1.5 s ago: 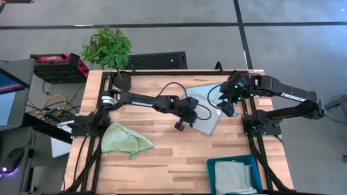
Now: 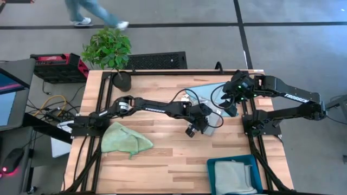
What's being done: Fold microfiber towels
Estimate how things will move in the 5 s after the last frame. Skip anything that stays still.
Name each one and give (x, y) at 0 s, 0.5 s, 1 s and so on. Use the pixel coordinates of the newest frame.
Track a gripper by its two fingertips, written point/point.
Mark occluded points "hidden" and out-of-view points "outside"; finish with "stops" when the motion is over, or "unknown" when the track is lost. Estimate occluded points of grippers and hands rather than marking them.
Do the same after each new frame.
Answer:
robot's left gripper: (207, 126)/(206, 128) (206, 120)/(204, 124) (190, 111)/(188, 115) (176, 109)/(175, 114) (174, 109)/(173, 113) stops
robot's right gripper: (219, 106)/(221, 99) (220, 107)/(222, 99) (215, 108)/(216, 100) (201, 107)/(202, 100) (197, 105)/(198, 98) (195, 108)/(195, 101) (195, 108)/(195, 102) (202, 107)/(202, 106) (216, 109)/(216, 109) (216, 109)/(216, 107) (221, 109)/(221, 104)

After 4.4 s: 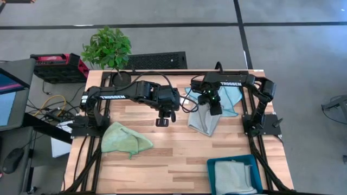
robot's right gripper: (216, 109)/(216, 107) (221, 109)/(221, 104) (202, 105)/(201, 100) (202, 106)/(202, 102) (202, 108)/(202, 104) (208, 113)/(207, 110) (219, 112)/(218, 109) (221, 111)/(220, 108) (220, 112)/(218, 109) (218, 113)/(217, 110) (222, 112)/(221, 110)

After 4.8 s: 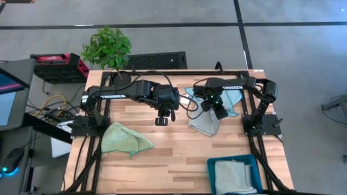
robot's left gripper: (171, 107)/(170, 112) (171, 107)/(170, 112) (171, 107)/(170, 112) (172, 111)/(172, 115) (164, 110)/(163, 114) (156, 110)/(156, 115) (155, 111)/(155, 115) stops
robot's right gripper: (219, 113)/(218, 110) (218, 110)/(217, 107) (220, 108)/(218, 105) (220, 113)/(219, 109) (225, 132)/(223, 128) (221, 139)/(219, 133) (209, 139)/(210, 130) (200, 138)/(204, 130) (201, 135)/(203, 127) (200, 135)/(202, 127) (202, 131)/(202, 131)

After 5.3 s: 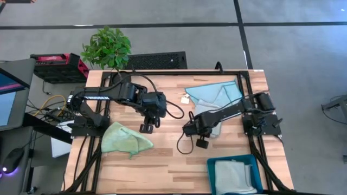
light grey microfiber towel: (207, 119) (213, 138) (224, 155) (227, 167) (229, 174) stops
robot's left gripper: (159, 117)/(158, 121) (163, 119)/(162, 124) (173, 121)/(172, 126) (180, 131)/(179, 137) (183, 136)/(182, 141) (183, 136)/(181, 141) (182, 136)/(181, 141) (172, 127)/(171, 132) (155, 119)/(157, 123) (166, 109)/(168, 113) (165, 104)/(165, 109)
robot's right gripper: (205, 133)/(205, 133) (216, 147)/(216, 147) (231, 158)/(231, 158) (238, 182)/(238, 182) (238, 189)/(238, 189) (241, 193)/(240, 189) outside/(241, 186) (234, 172)/(234, 162) (223, 145)/(222, 135) (227, 112)/(233, 105) (225, 104)/(231, 98)

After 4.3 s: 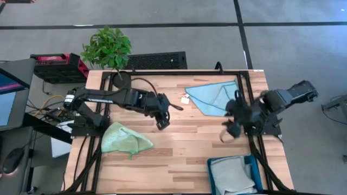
light blue microfiber towel: (217, 97) (217, 97) (217, 97) (217, 97) (217, 97) (217, 98) (217, 98) (216, 99) (216, 100) (215, 101) (214, 105)
robot's left gripper: (164, 112)/(166, 116) (165, 108)/(167, 113) (161, 100)/(162, 104) (160, 97)/(161, 101) (161, 96)/(161, 101) (161, 96)/(161, 101) (161, 96)/(161, 101) (161, 96)/(161, 100) (162, 97)/(162, 101) (177, 101)/(176, 105) (188, 101)/(187, 105)
robot's right gripper: (222, 124)/(225, 116) (225, 105)/(231, 99) (226, 107)/(232, 101) (229, 113)/(235, 108) (229, 116)/(235, 111) (226, 115)/(232, 111) (226, 118)/(232, 114) (222, 116)/(223, 115) (214, 118)/(214, 118) (215, 128)/(215, 127) (216, 133)/(216, 133)

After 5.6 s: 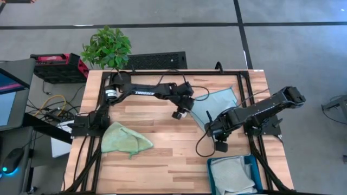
light blue microfiber towel: (213, 109) (213, 109) (213, 109) (211, 109) (210, 109) (206, 109) (200, 112) stops
robot's left gripper: (190, 109)/(188, 112) (193, 110)/(191, 113) (192, 110)/(190, 113) (185, 104)/(184, 107) (182, 103)/(181, 104) (176, 106)/(176, 106) (168, 111)/(168, 111) (169, 118)/(169, 118) stops
robot's right gripper: (218, 139)/(218, 139) (218, 139)/(218, 139) (217, 139)/(217, 138) (217, 139)/(218, 138) (217, 139)/(217, 138) (217, 139)/(217, 137) (215, 137)/(216, 131) (215, 144)/(216, 138) (220, 146)/(221, 140) (219, 147)/(220, 141) (222, 148)/(223, 143)

